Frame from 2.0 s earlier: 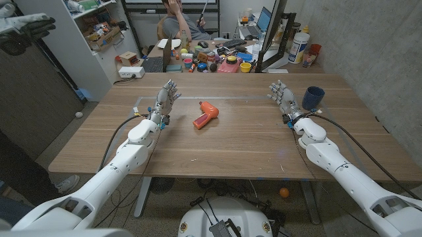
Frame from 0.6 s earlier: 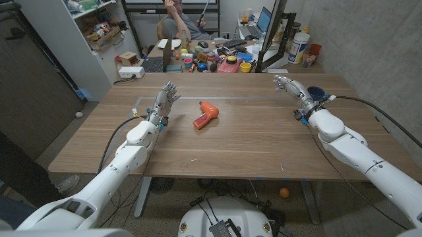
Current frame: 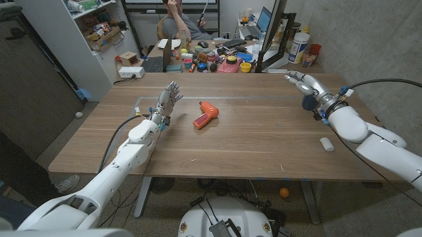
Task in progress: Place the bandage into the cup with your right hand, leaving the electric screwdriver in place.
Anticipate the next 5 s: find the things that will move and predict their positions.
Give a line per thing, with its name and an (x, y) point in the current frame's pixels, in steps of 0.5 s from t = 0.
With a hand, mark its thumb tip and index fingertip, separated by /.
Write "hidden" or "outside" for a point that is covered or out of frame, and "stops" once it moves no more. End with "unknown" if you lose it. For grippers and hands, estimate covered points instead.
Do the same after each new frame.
left robot hand: (171, 90)/(173, 82) (173, 90)/(176, 82) (176, 90)/(179, 82) (180, 89)/(183, 81) (183, 88)/(187, 80) stops
right robot hand: (286, 77)/(287, 72) (294, 82)/(296, 76) (302, 88)/(306, 79) (315, 97)/(322, 85) (332, 105)/(342, 92) (344, 112)/(356, 99) (341, 118)/(354, 108) (333, 123)/(345, 113) (329, 128)/(341, 118) (328, 134)/(338, 124) (324, 136)/(334, 128)

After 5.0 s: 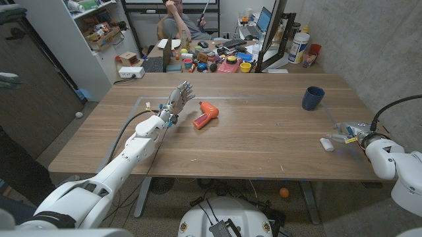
white bandage roll: (327, 144) (327, 144) (327, 144) (327, 144) (330, 142) (332, 137) (334, 128) (334, 119) (333, 111) (331, 103) (326, 96)
right robot hand: (324, 136)/(334, 128) (324, 140)/(333, 131) (323, 143)/(331, 135) (322, 146)/(329, 138) (328, 145)/(332, 137) (332, 141)/(334, 133) (334, 133)/(336, 124) (334, 124)/(335, 115) (333, 115)/(334, 106) (331, 108)/(333, 99) (326, 100)/(328, 92)

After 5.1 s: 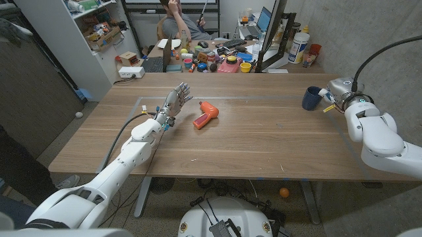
white bandage roll: (325, 95) (320, 90) (317, 86) (314, 84) (314, 83) (315, 84) hidden hidden hidden hidden hidden
right robot hand: (325, 99)/(326, 91) (320, 94)/(322, 87) (317, 91)/(318, 83) (315, 88)/(315, 80) (313, 86)/(314, 78) (311, 86)/(313, 78) (309, 88)/(312, 80) (307, 89)/(313, 80) (307, 89)/(313, 80) (307, 88)/(313, 78) (307, 85)/(313, 76)

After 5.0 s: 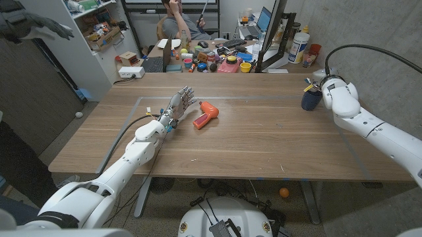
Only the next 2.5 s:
right robot hand: (307, 85)/(313, 76) (307, 81)/(313, 73) (308, 77)/(314, 69) (311, 73)/(316, 65) (313, 68)/(319, 60) (312, 62)/(318, 55)

